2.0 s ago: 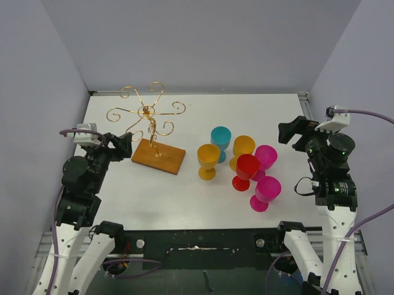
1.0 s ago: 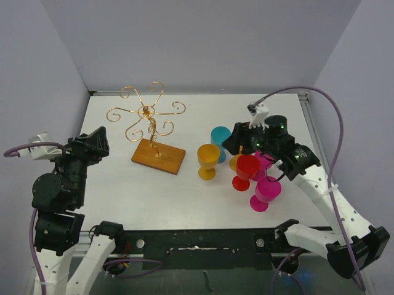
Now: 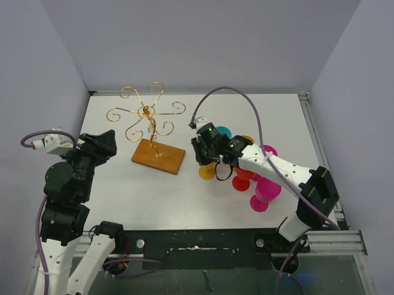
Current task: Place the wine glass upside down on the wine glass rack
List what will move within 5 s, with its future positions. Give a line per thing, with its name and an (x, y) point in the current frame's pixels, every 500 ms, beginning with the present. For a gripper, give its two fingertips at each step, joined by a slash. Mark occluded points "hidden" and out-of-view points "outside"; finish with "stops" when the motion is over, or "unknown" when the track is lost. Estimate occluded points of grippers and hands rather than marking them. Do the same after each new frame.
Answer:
orange wine glass: (208, 160) (206, 153) (212, 128) (223, 98) (210, 80) (195, 84) (191, 85) (188, 86) (186, 87) (184, 89) (182, 91)
robot's left gripper: (97, 137)/(112, 130) (97, 132)/(114, 128) (105, 117)/(122, 118) (128, 97)/(138, 96) (171, 94)/(173, 90) (182, 90)/(182, 84) (180, 82)/(179, 77) (175, 78)/(174, 75) (172, 76)/(172, 74) (171, 74)/(170, 73) (168, 74)/(168, 73)
robot's right gripper: (197, 160)/(201, 158) (194, 158)/(196, 157) (211, 127)/(213, 126) (225, 100)/(227, 99) (211, 89)/(213, 88) (201, 92)/(203, 91) (198, 96)/(200, 95) (195, 100)/(197, 98) (194, 103)/(196, 101) (194, 108)/(195, 106) (193, 115)/(198, 108)

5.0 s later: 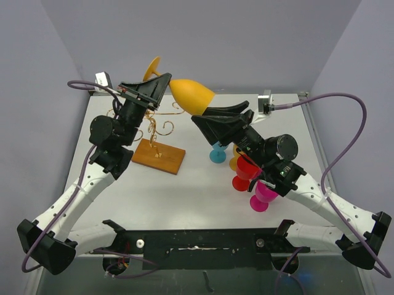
orange wine glass: (182, 90) (180, 92) (144, 87) (97, 123) (118, 150) (115, 146) (115, 143) (116, 142) (115, 140) (112, 137) (113, 140)
robot's left gripper: (168, 74)/(168, 73) (165, 76)/(166, 76) (136, 69)/(138, 69) (90, 109)/(92, 108) (112, 136)/(114, 136) (109, 132)/(110, 132) (114, 130)/(116, 130) (116, 130)/(118, 131) (109, 139)/(124, 141) (96, 149)/(104, 142) (98, 139)/(101, 131)
robot's right gripper: (193, 115)/(198, 108) (195, 115)/(202, 108) (211, 113)/(219, 108) (212, 117)/(221, 112) (213, 120)/(222, 114) (172, 108)/(182, 104) (124, 122)/(134, 122) (119, 125)/(122, 126) (118, 125)/(119, 125) stops

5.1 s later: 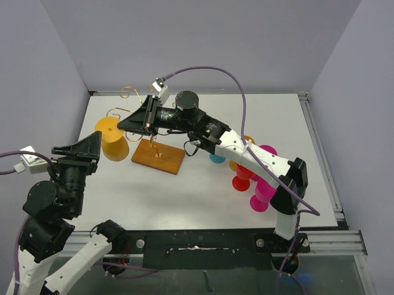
orange wine glass: (113, 140) (116, 140) (114, 138) (120, 133) (126, 127) (116, 118) (113, 118) (115, 122) (119, 126) (123, 129) (123, 131)
robot's left gripper: (98, 137)/(100, 131) (104, 132)/(105, 129) (108, 128)/(109, 127) (114, 122)/(114, 121) (120, 115)/(120, 114) (106, 105)/(107, 104) (102, 105)/(102, 104) (103, 110)/(104, 109) (111, 117)/(111, 116) (111, 126)/(113, 121) (104, 136)/(113, 125)
robot's right gripper: (118, 126)/(119, 127) (121, 126)/(122, 127) (123, 127)/(126, 131) (145, 116)/(151, 123) (165, 113)/(171, 116) (179, 111)/(186, 114) (181, 113)/(188, 116) (183, 115)/(191, 118) (185, 117)/(193, 119) (188, 120)/(197, 123) (205, 128)/(219, 130)

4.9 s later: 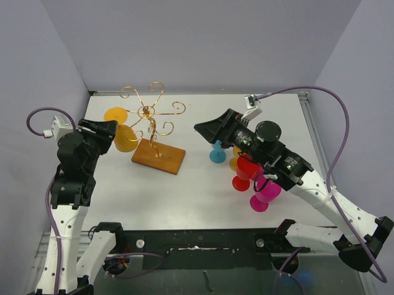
teal wine glass: (220, 143) (220, 143) (220, 143) (219, 143) (220, 140) (229, 114) (227, 101) (222, 88) (216, 83) (209, 85) (205, 87)
robot's left gripper: (109, 131)/(114, 122) (95, 140)/(109, 132) (105, 133)/(122, 132) (122, 128)/(140, 133) (124, 127)/(144, 137) (138, 110)/(156, 118) (163, 104)/(176, 110) (176, 98)/(182, 95) (183, 93)/(187, 89) (185, 82)/(187, 77) (188, 80)/(189, 77)
robot's right gripper: (196, 125)/(207, 128) (213, 137)/(230, 136) (209, 139)/(221, 137) (209, 138)/(213, 138) (213, 133)/(215, 133) (229, 111)/(231, 111) (229, 104)/(231, 103) (231, 94)/(232, 94) (227, 90)/(228, 89) (222, 92)/(223, 91) (217, 96)/(218, 95)

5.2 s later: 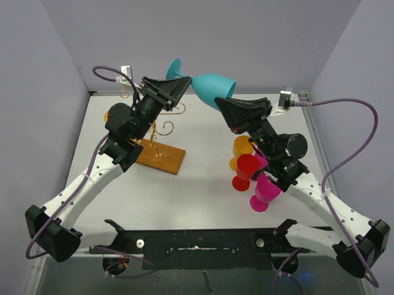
teal wine glass: (204, 87) (201, 89) (199, 91) (191, 97) (187, 105) (192, 110) (194, 111) (197, 115) (195, 115) (203, 112) (208, 104)
robot's left gripper: (188, 80)/(189, 77) (186, 77)/(187, 75) (186, 76)/(186, 75) (178, 79)/(179, 78) (180, 89)/(182, 89) (192, 97)/(194, 99) (194, 99)/(195, 101) (197, 102)/(199, 104) (198, 106)/(200, 109) (175, 106)/(187, 120) (133, 112)/(153, 123)
robot's right gripper: (216, 97)/(217, 96) (212, 105)/(213, 104) (210, 110)/(211, 108) (206, 120)/(217, 113) (220, 102)/(234, 103) (204, 89)/(213, 96) (201, 95)/(208, 102) (206, 95)/(211, 102) (201, 101)/(201, 102) (207, 100)/(208, 101) (209, 91)/(210, 93)

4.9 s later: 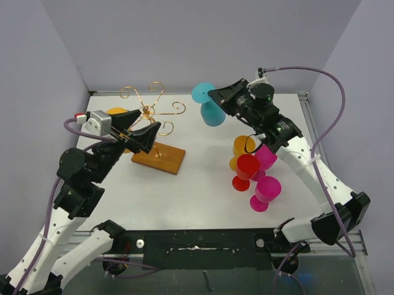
teal wine glass: (210, 106) (195, 94) (179, 95) (168, 101) (167, 110) (173, 117) (183, 116) (186, 115) (188, 112) (186, 120) (180, 119)
robot's left gripper: (140, 111)/(159, 121) (99, 118)/(123, 125) (94, 118)/(119, 123) (94, 117)/(119, 122) (95, 117)/(120, 121) (95, 117)/(120, 121) (92, 114)/(118, 119) (91, 114)/(117, 119) (91, 114)/(117, 119) (92, 114)/(118, 119) (95, 116)/(121, 121)
robot's right gripper: (210, 93)/(211, 94) (197, 84)/(198, 85) (180, 89)/(181, 89) (169, 90)/(170, 91) (166, 98)/(167, 98) (171, 107)/(172, 108) (181, 107)/(182, 108) (185, 104)/(187, 104) (187, 101)/(188, 102) (184, 99)/(187, 101) (183, 96)/(195, 102)

